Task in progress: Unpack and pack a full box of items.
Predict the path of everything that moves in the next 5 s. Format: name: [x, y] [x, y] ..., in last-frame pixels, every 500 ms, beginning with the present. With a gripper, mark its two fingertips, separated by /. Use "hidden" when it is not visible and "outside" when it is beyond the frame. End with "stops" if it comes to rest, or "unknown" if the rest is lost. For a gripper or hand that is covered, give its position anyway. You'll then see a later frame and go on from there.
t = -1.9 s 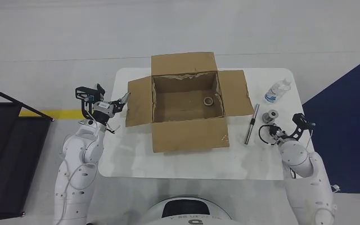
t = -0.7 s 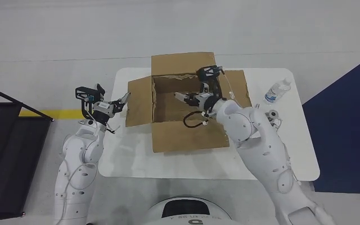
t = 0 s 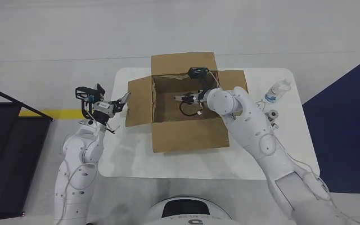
small tape roll: hidden hidden hidden hidden hidden [187, 93] [180, 96] [180, 97] stops
robot's right gripper: [174, 98]/[199, 95] [182, 102]/[206, 97] [179, 106]/[201, 99] [183, 102]/[206, 96] [175, 107]/[197, 98] [180, 96]/[203, 90] [173, 103]/[196, 94] [179, 97]/[189, 94] [179, 96]/[188, 93] [178, 100]/[186, 97] [178, 95]/[179, 95]

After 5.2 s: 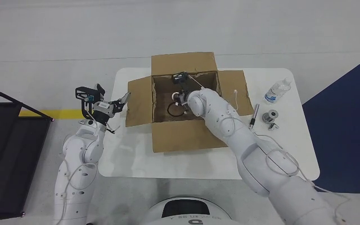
small tape roll: [176, 97] [185, 96] [194, 96] [252, 106] [266, 108] [264, 124] [264, 136] [267, 137] [265, 139] [262, 138] [260, 137]
robot's right gripper: [178, 95]/[178, 95] [185, 93]/[185, 93] [193, 92]/[194, 92] [250, 98]/[250, 98] [267, 103]/[267, 103] [253, 128]/[254, 128] [264, 134]/[264, 134] [269, 135]/[269, 135] [267, 137]/[267, 137] [262, 137]/[266, 136] [262, 134]/[274, 129]

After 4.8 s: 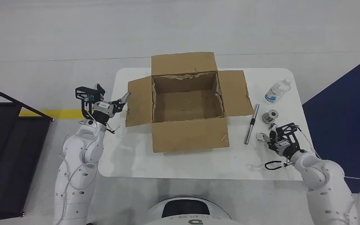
small tape roll: [260, 137] [260, 136] [260, 136] [260, 136] [260, 136] [260, 136] [260, 136] [260, 136] [260, 136] [259, 136] [257, 129]
robot's right gripper: [262, 136]/[269, 133] [262, 141]/[278, 128] [258, 142]/[276, 129] [255, 137]/[269, 133] [260, 136]/[270, 134] [259, 136]/[269, 134] [256, 139]/[278, 133] [261, 140]/[281, 134] [260, 136]/[272, 133] [259, 134]/[264, 133] [266, 130]/[266, 130]

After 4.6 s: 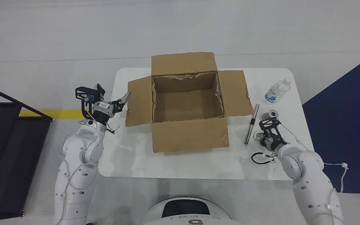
small tape roll: [258, 136] [257, 127] [256, 119] [247, 112] [225, 107] [203, 102] [195, 100] stops
robot's right gripper: [261, 133]/[262, 133] [267, 129]/[268, 129] [269, 128]/[269, 128] [242, 102]/[242, 101] [211, 93]/[211, 93] [199, 98]/[199, 97] [196, 97]/[196, 97] [190, 92]/[202, 90] [221, 105]/[234, 100] [266, 121]/[288, 122] [260, 120]/[284, 129]

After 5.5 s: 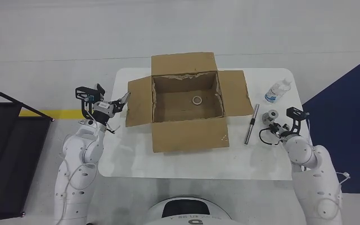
small metal fitting: [273, 127] [273, 127] [278, 125] [267, 119] [239, 112] [208, 102] [201, 102] hidden [203, 112] stops
robot's right gripper: [263, 121]/[282, 129] [272, 126]/[273, 127] [278, 123]/[279, 123] [272, 120]/[273, 120] [238, 109]/[239, 109] [202, 97]/[203, 97] [197, 103]/[198, 102] [190, 104]/[201, 100] [210, 116]/[227, 103] [267, 111]/[287, 114] [261, 106]/[288, 116]

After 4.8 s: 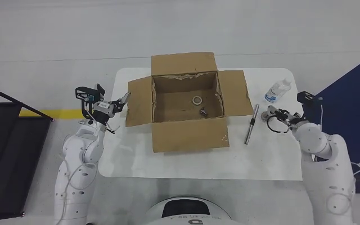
gray wire spool: [269, 115] [269, 115] [271, 113] [272, 111] [256, 108] [225, 105] [195, 102] [188, 105] [190, 107] stops
robot's right gripper: [268, 106]/[293, 116] [261, 105]/[287, 116] [269, 110]/[277, 113] [279, 105]/[286, 108] [241, 109]/[249, 105] [202, 101]/[211, 96] [183, 97]/[192, 94] [181, 103]/[190, 100] [174, 104]/[198, 98] [207, 101]/[235, 93] [277, 90]/[296, 105]

